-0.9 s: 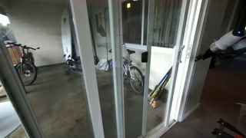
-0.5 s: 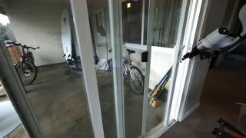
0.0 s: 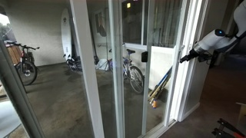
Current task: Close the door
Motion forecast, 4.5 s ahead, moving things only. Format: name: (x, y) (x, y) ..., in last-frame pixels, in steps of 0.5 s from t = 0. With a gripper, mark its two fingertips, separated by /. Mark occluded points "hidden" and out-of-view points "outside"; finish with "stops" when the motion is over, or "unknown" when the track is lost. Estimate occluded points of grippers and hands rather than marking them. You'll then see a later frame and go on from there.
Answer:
white-framed sliding glass door: (135, 67) (135, 67) (135, 67) (135, 67) (137, 67) (142, 67) (147, 67) (151, 68) stops
gripper: (187, 61)/(180, 63) (182, 61)/(176, 62) (185, 56)/(179, 57) (185, 58)/(178, 58) (185, 60)/(178, 59) (187, 58)/(180, 56) (191, 59)/(184, 55) (199, 59)/(191, 55) (214, 60)/(206, 55) (212, 68)/(205, 63)

